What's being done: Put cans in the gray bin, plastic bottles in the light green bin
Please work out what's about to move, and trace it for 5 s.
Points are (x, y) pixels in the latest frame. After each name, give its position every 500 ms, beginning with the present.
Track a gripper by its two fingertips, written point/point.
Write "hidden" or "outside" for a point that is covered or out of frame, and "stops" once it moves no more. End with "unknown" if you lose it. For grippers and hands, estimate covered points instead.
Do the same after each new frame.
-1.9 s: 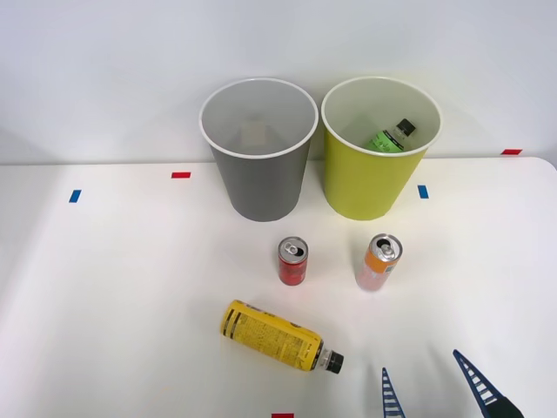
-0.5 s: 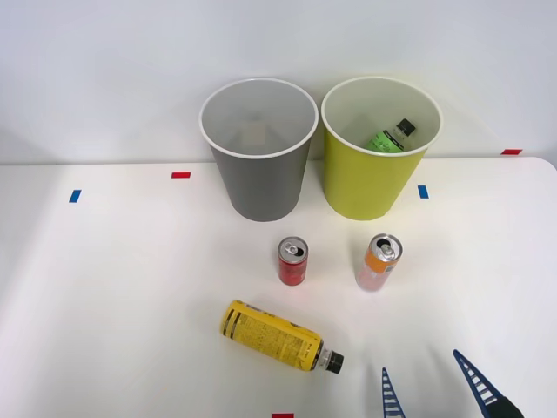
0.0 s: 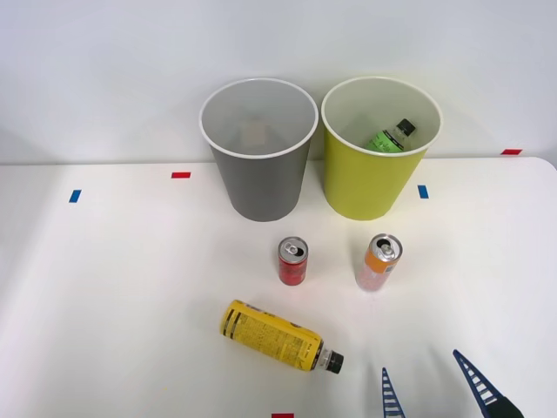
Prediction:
robot's right gripper: (388, 371)/(454, 355) (388, 371)/(454, 355) (388, 371)/(454, 355) (387, 374)/(453, 358) (393, 353)/(459, 343) (385, 325)/(447, 316) (368, 289)/(427, 280) (358, 276)/(415, 268) (350, 262)/(406, 254) (345, 257)/(400, 248) (347, 253)/(401, 244)

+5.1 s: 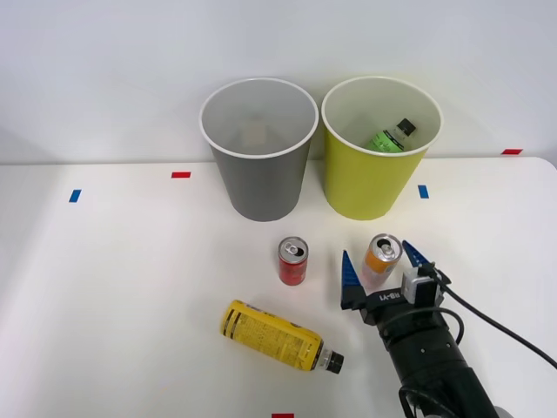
orange and pink can: (379, 262) (379, 264) (370, 229) (361, 191) (347, 149) (307, 91) (269, 67) (257, 76) (257, 127) (258, 162) (258, 163)
robot's right gripper: (348, 253)/(402, 244) (370, 251)/(384, 248) (376, 243)/(377, 242) (361, 198)/(362, 198) (341, 125)/(342, 125) (304, 64)/(305, 64) (263, 44)/(263, 44) (241, 41)/(259, 37) (229, 58)/(288, 40) (301, 111)/(363, 83) (376, 194)/(440, 175)

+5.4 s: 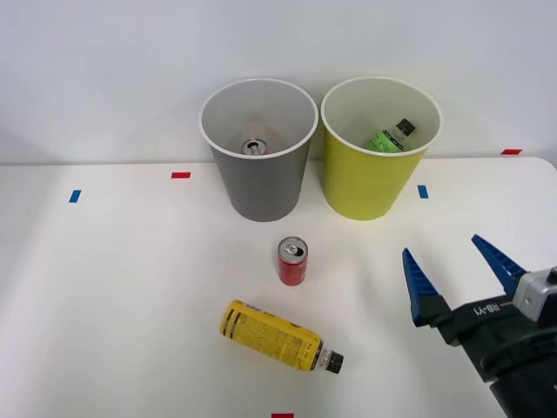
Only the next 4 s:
robot's right gripper: (410, 254)/(474, 242) (431, 299)/(495, 300) (442, 314)/(507, 319) (433, 321)/(499, 323) (420, 354)/(491, 345) (413, 368)/(485, 365) (405, 380)/(478, 377) stops

